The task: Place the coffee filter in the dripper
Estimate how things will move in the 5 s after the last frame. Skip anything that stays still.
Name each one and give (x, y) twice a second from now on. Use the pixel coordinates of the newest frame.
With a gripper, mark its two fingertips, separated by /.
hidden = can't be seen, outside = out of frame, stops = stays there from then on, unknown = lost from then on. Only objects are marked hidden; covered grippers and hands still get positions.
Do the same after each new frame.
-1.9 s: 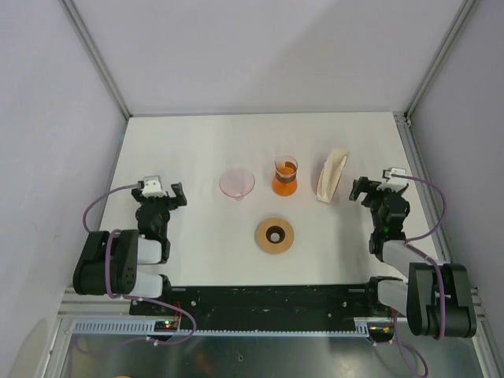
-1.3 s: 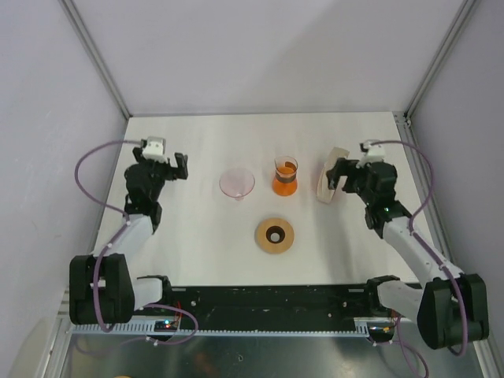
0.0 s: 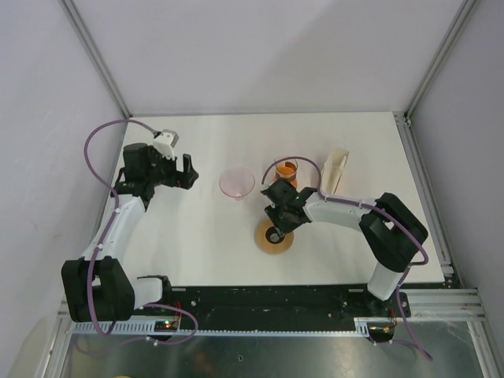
wooden dripper ring: (274, 235) (276, 237) (279, 207) (283, 175) (286, 163) (286, 162) (285, 165) stops
left gripper: (187, 154)/(198, 174) (187, 154)/(198, 174) (186, 154)/(197, 174) (186, 154)/(197, 174) (186, 154)/(197, 174) (186, 154)/(197, 174) (187, 154)/(198, 174) (187, 154)/(198, 174) (187, 155)/(198, 174) (187, 155)/(198, 174) (215, 155)/(220, 175)
right gripper: (279, 235)/(274, 222) (281, 234)/(276, 222) (285, 204)/(279, 192) (290, 173)/(284, 161) (293, 161)/(288, 149) (292, 161)/(287, 148) (291, 163)/(286, 151) (290, 164)/(284, 150) (288, 164)/(278, 146) (288, 163)/(275, 142) (286, 153)/(272, 128)

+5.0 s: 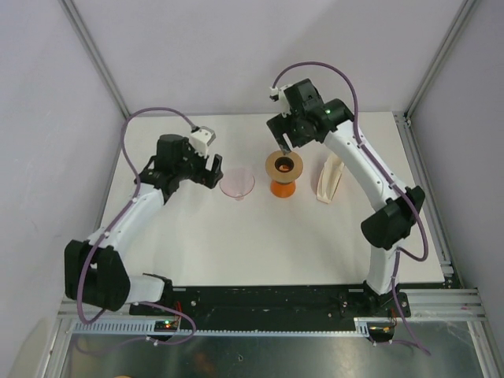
clear pink dripper cone: (237, 183) (237, 183) (237, 181) (235, 183) (236, 174) (244, 172) (269, 154) (286, 149) (290, 148) (287, 148) (285, 154)
left gripper: (218, 155)/(222, 176) (232, 160)/(227, 184) (230, 164)/(224, 180) (224, 164)/(220, 182) (220, 157)/(223, 168) (221, 147)/(230, 168) (220, 129)/(237, 153) (232, 124)/(246, 152) (238, 121)/(251, 151) (242, 120)/(255, 150) (251, 117)/(262, 148)
right gripper: (286, 152)/(272, 126) (292, 164)/(276, 137) (292, 165)/(276, 139) (260, 181)/(242, 155) (252, 179)/(240, 159) (262, 171)/(257, 163) (286, 151)/(282, 147) (301, 149)/(297, 149) (305, 147)/(300, 148) (302, 147)/(297, 148) (300, 150)/(295, 152)

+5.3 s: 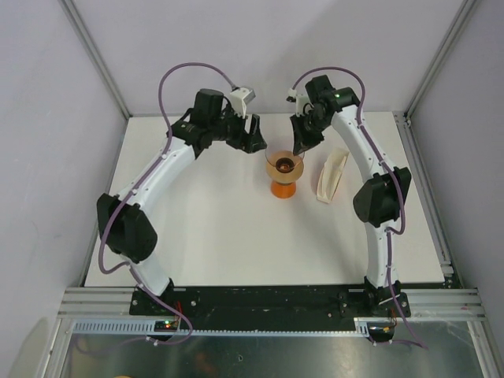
left gripper: (256, 116)/(266, 146) (266, 131)/(271, 154) (264, 143)/(268, 150) (265, 139)/(269, 147) (266, 134)/(270, 147) (267, 129)/(271, 150) (269, 125)/(272, 154) (268, 122)/(272, 154) (267, 119)/(270, 151) (265, 116)/(269, 147) (264, 119)/(267, 145)
right gripper: (299, 152)/(295, 154) (297, 151)/(292, 154) (295, 152)/(290, 154) (296, 149)/(291, 151) (296, 147)/(291, 150) (295, 148)/(289, 150) (295, 151)/(287, 153) (296, 149)/(285, 152) (296, 142)/(283, 145) (294, 139)/(282, 140) (294, 141)/(281, 141)

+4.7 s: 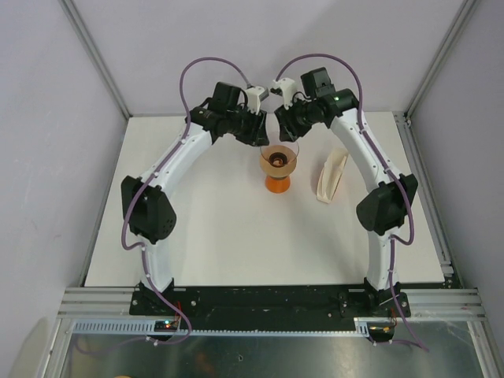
left gripper: (265, 115)/(268, 144) (264, 122)/(266, 146) (265, 134)/(268, 144) (268, 134)/(272, 143) stops
right gripper: (294, 139)/(281, 139) (294, 143)/(281, 143) (289, 145)/(280, 145) (287, 150)/(278, 150) (287, 150)/(277, 150) (288, 150)/(277, 150) (294, 149)/(280, 146) (301, 146)/(288, 142) stops

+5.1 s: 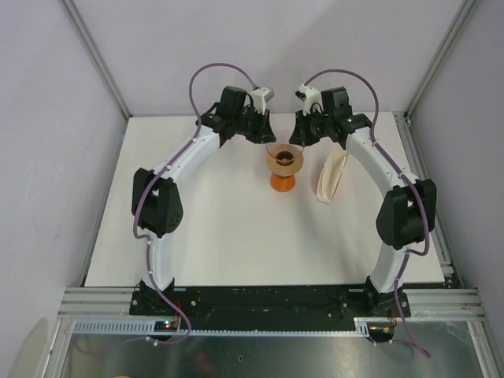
left gripper: (271, 132)/(276, 141) (272, 121)/(276, 144) (271, 117)/(276, 145) (270, 115)/(275, 146) (269, 113)/(273, 146) (269, 115)/(273, 148) (268, 110)/(273, 143) (257, 112)/(262, 145) (241, 119)/(247, 152) (234, 123)/(239, 155) (233, 122)/(239, 155)
right gripper: (301, 145)/(290, 142) (302, 146)/(291, 143) (305, 143)/(293, 140) (307, 140)/(294, 136) (309, 136)/(296, 132) (340, 157)/(330, 156) (336, 175)/(328, 174) (331, 181)/(323, 179) (329, 183)/(321, 182) (328, 186)/(319, 184) (326, 188)/(318, 186)

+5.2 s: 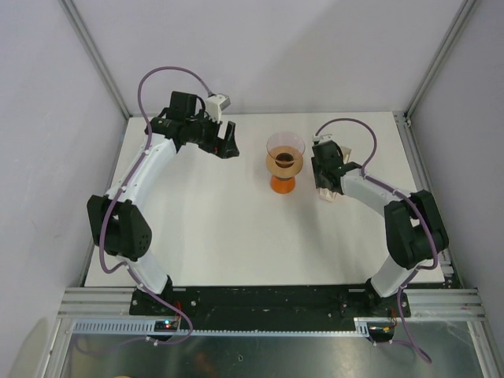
white paper coffee filter: (332, 173) (332, 172) (332, 172) (332, 172) (332, 172) (331, 172) (331, 171) (332, 169) (332, 167) (319, 172) (284, 191)
left gripper: (232, 122)/(239, 155) (232, 121)/(239, 155) (232, 121)/(239, 155) (232, 121)/(239, 155) (232, 121)/(239, 155) (232, 121)/(239, 155) (232, 121)/(239, 155) (231, 121)/(239, 155) (229, 122)/(238, 155) (232, 132)/(241, 164) (243, 161)/(250, 192)
right gripper: (326, 189)/(317, 187) (324, 190)/(316, 187) (328, 192)/(320, 190) (326, 192)/(319, 190) (326, 191)/(319, 188) (325, 189)/(320, 187) (324, 187)/(321, 186) (328, 184)/(325, 182) (332, 184)/(329, 180) (326, 190)/(323, 185) (302, 206)/(298, 204)

